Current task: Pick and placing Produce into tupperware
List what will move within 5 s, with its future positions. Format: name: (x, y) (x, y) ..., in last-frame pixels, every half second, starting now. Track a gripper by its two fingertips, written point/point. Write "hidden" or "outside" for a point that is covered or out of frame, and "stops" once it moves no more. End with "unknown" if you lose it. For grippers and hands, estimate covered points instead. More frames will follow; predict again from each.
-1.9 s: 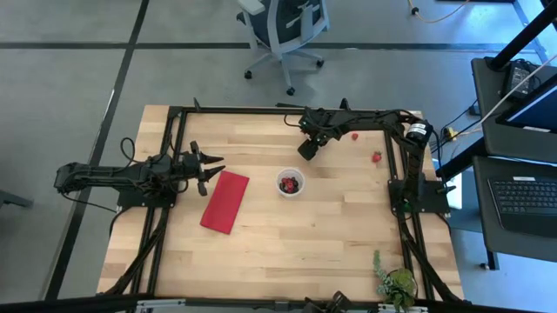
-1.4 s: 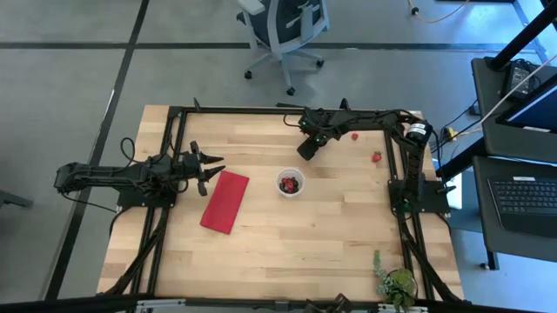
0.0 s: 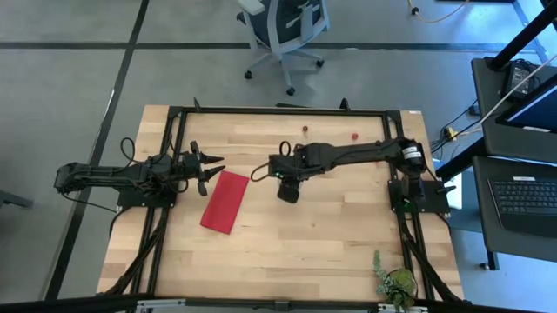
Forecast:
robot's right gripper: (287, 178)/(289, 173) (289, 183)/(290, 178) (290, 184)/(292, 178) (289, 183)/(292, 174) (294, 142)/(297, 133) (304, 124)/(315, 112) (302, 121)/(314, 113) (300, 129)/(311, 121) (300, 135)/(310, 127) (302, 132)/(308, 127) (305, 131)/(307, 129)

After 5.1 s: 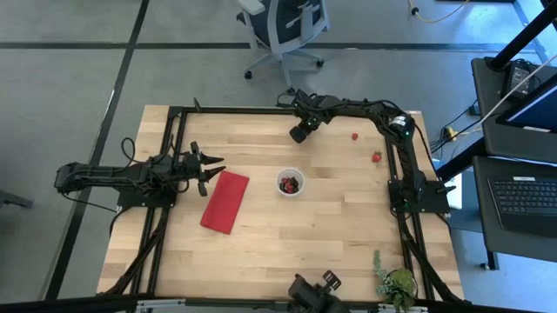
robot's right gripper: (305, 131)/(306, 129) (302, 132)/(303, 130) (283, 164)/(284, 162) (285, 173)/(286, 171) (287, 178)/(288, 176) (288, 180)/(289, 178) (287, 182)/(288, 179) (286, 185)/(289, 177) (300, 168)/(305, 158) (338, 147)/(346, 140) (344, 150)/(359, 139)

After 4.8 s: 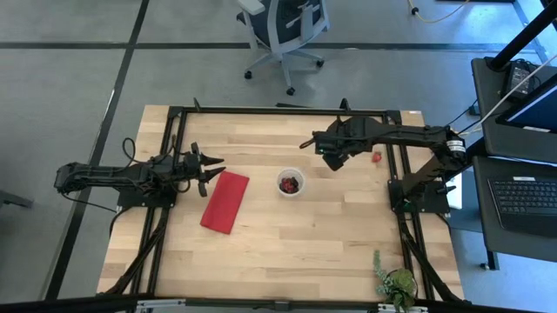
robot's left gripper: (224, 161)/(226, 167) (224, 162)/(226, 168) (224, 162)/(226, 168) (224, 161)/(226, 168) (224, 161)/(226, 168) (224, 161)/(226, 168) (224, 161)/(226, 168) (224, 161)/(226, 168) (224, 161)/(226, 168) (214, 142)/(218, 147) (192, 129)/(198, 131)
robot's right gripper: (344, 150)/(355, 140) (358, 158)/(375, 146) (362, 155)/(381, 155) (363, 143)/(381, 149) (377, 145)/(388, 158) (376, 147)/(388, 160) (375, 151)/(387, 164) stops

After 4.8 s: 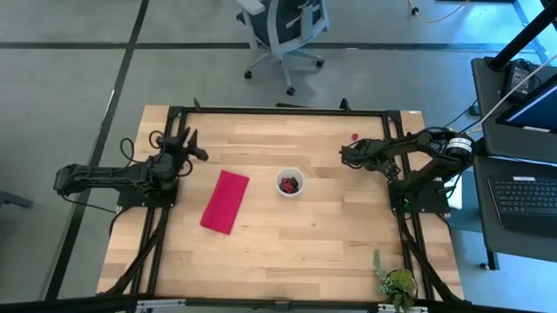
robot's right gripper: (374, 152)/(387, 164) (374, 152)/(387, 164) (373, 152)/(386, 163) (370, 152)/(384, 162) (371, 153)/(381, 161) (372, 156)/(378, 160) (371, 156)/(379, 160) (367, 155)/(374, 158) (366, 154)/(372, 157) (362, 150)/(369, 151) (305, 146)/(310, 141)

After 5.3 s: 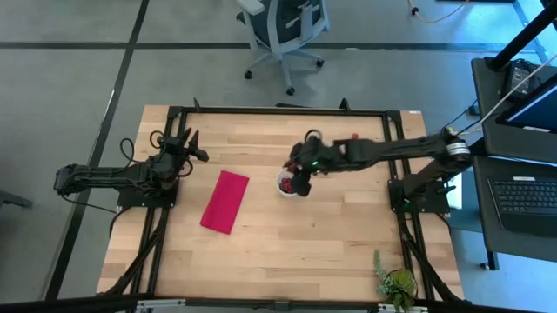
strawberry: (291, 168) hidden hidden hidden (286, 183) stops
robot's right gripper: (288, 169)/(291, 162) (286, 187)/(288, 180) (285, 188)/(288, 179) (285, 185)/(288, 176) (302, 157)/(307, 147) (329, 138)/(336, 131) (337, 141)/(344, 136) (342, 135)/(351, 132) (344, 129)/(358, 127) (346, 135)/(359, 134) (347, 137)/(357, 136)

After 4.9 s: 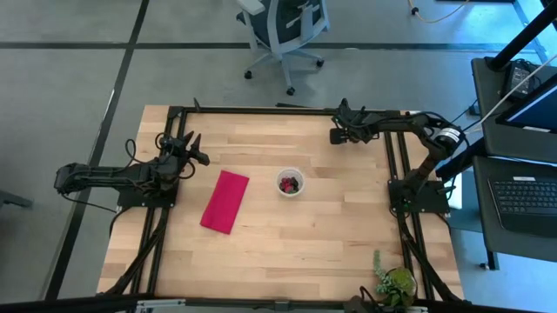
robot's left gripper: (194, 132)/(200, 135) (195, 132)/(201, 135) (195, 132)/(201, 135) (195, 132)/(201, 135) (195, 133)/(201, 135) (195, 133)/(201, 135) (195, 133)/(201, 135) (194, 132)/(201, 134) (206, 138)/(211, 141) stops
robot's right gripper: (347, 137)/(358, 136) (349, 138)/(353, 138) (330, 133)/(333, 132) (290, 167)/(292, 164) (287, 187)/(289, 183) (286, 188)/(288, 181) (295, 175)/(299, 162) (328, 159)/(334, 146) (344, 166)/(347, 152) (347, 171)/(348, 158) (347, 171)/(349, 158)

